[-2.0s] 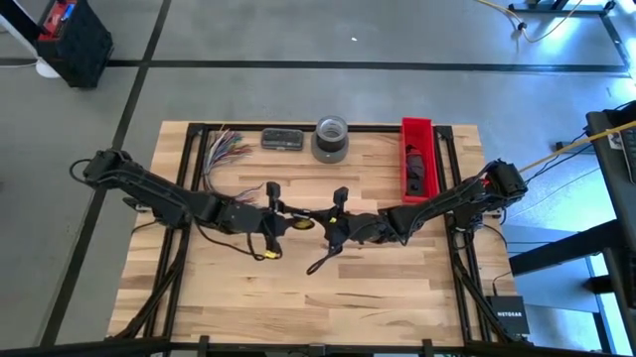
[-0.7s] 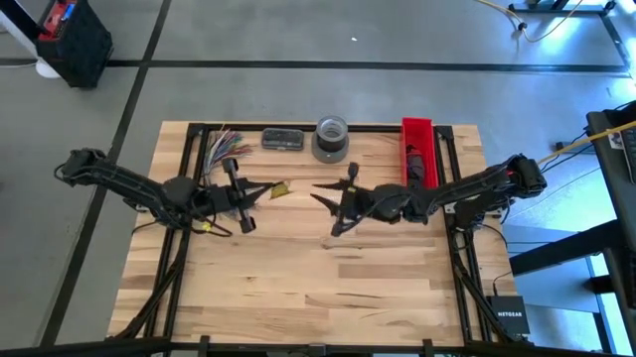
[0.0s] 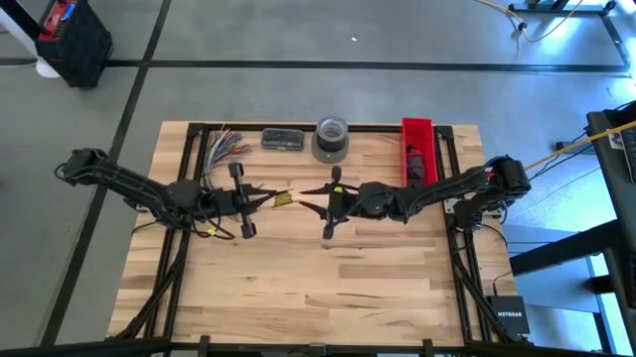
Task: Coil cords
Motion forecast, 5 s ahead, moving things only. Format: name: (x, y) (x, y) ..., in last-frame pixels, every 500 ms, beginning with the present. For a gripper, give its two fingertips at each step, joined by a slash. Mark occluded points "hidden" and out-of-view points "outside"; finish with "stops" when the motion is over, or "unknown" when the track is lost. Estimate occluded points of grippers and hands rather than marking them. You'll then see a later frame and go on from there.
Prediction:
small spool of yellow wire: (283, 198) (284, 198) (291, 195) (283, 201) (279, 198) (277, 196) (277, 196) (278, 196) (278, 194) (282, 188) (294, 183)
robot's left gripper: (276, 192)/(276, 192) (277, 192)/(277, 192) (277, 193)/(277, 193) (277, 193)/(277, 194) (275, 175)/(277, 180) (259, 191)/(261, 197) (264, 196)/(267, 202) (269, 193)/(270, 200) (273, 198)/(273, 202) (277, 194)/(277, 194) (287, 192)/(287, 192)
robot's right gripper: (298, 203)/(299, 195) (298, 199)/(298, 199) (304, 199)/(304, 199) (313, 206)/(313, 206) (318, 213)/(318, 212) (321, 214)/(322, 213) (321, 214)/(321, 213) (321, 214)/(322, 213) (321, 214)/(321, 213) (320, 214)/(320, 213) (315, 201)/(317, 196)

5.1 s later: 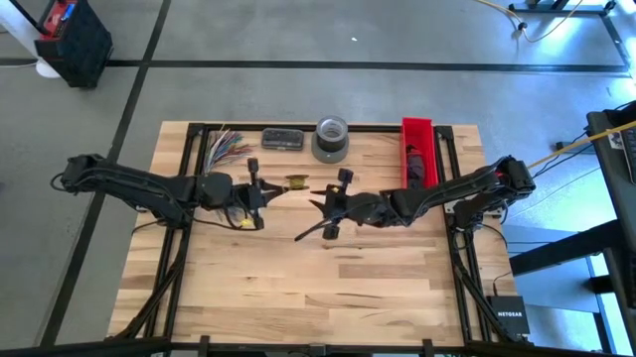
small spool of yellow wire: (297, 182) (294, 197) (295, 199) (295, 191) (305, 174) (311, 166) (312, 166) (312, 165) (312, 163) (310, 160) (304, 155)
robot's left gripper: (288, 189)/(288, 189) (286, 202)/(286, 202) (286, 205)/(286, 205) (285, 198)/(285, 200) (273, 176)/(275, 184) (289, 174)/(292, 182) (293, 170)/(295, 176) (293, 169)/(293, 170) (317, 213)/(317, 213) (269, 167)/(269, 167) (266, 174)/(266, 174)
robot's right gripper: (310, 200)/(312, 193) (306, 198)/(308, 188) (304, 199)/(305, 193) (303, 194)/(303, 193) (317, 171)/(317, 171) (322, 164)/(322, 164) (322, 165)/(322, 165) (314, 170)/(315, 170) (315, 163)/(315, 162) (323, 164)/(323, 164) (314, 157)/(314, 157)

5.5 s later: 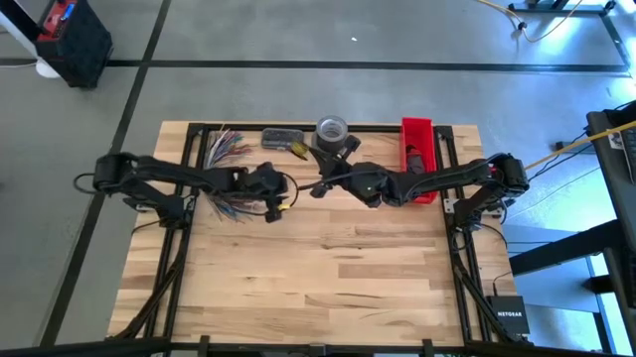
robot's left gripper: (286, 191)/(288, 197) (288, 173)/(291, 183) (299, 170)/(302, 179) (301, 172)/(302, 173) (303, 196)/(303, 196) (254, 156)/(254, 156) (267, 177)/(267, 177) (274, 173)/(276, 180) (284, 177)/(286, 188) (296, 172)/(299, 183) (287, 161)/(292, 171)

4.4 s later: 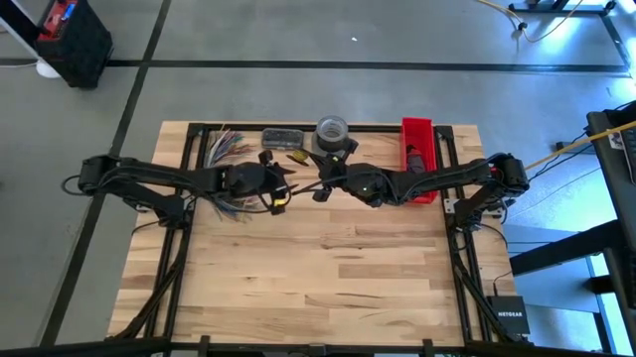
robot's left gripper: (295, 173)/(298, 184) (288, 162)/(293, 173) (290, 163)/(293, 170) (302, 187)/(302, 188) (265, 173)/(265, 174) (254, 165)/(255, 167) (264, 179)/(266, 189) (267, 176)/(270, 186) (278, 176)/(281, 186) (287, 178)/(290, 188) (287, 178)/(290, 188)

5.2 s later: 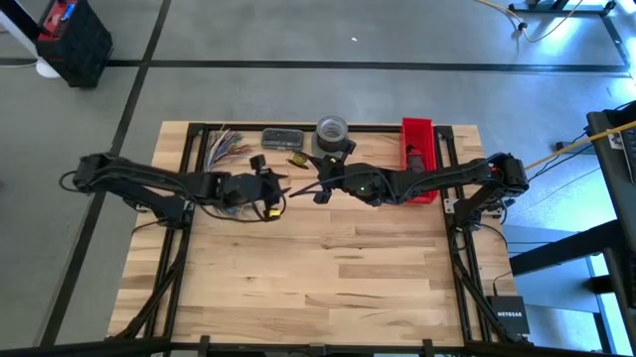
robot's left gripper: (288, 177)/(290, 187) (298, 180)/(300, 190) (280, 171)/(284, 180) (291, 169)/(295, 179) (298, 171)/(299, 175) (300, 184)/(300, 184) (269, 166)/(269, 166) (261, 168)/(261, 169) (293, 198)/(293, 200) (288, 192)/(288, 204) (281, 185)/(282, 197)

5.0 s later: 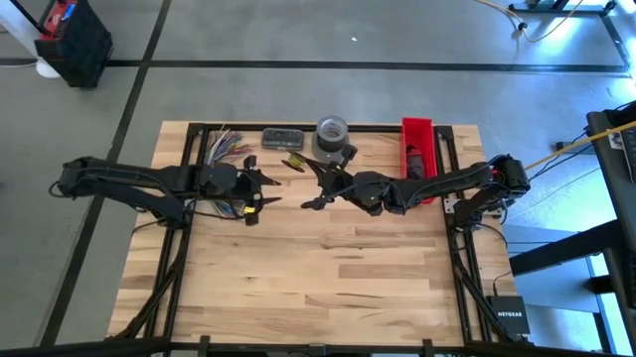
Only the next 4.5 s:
robot's left gripper: (281, 185)/(282, 197) (296, 183)/(297, 195) (275, 170)/(281, 181) (289, 164)/(294, 176) (300, 182)/(300, 183) (285, 193)/(285, 193) (247, 162)/(248, 163) (273, 177)/(275, 182) (269, 183)/(272, 194) (288, 170)/(292, 182)

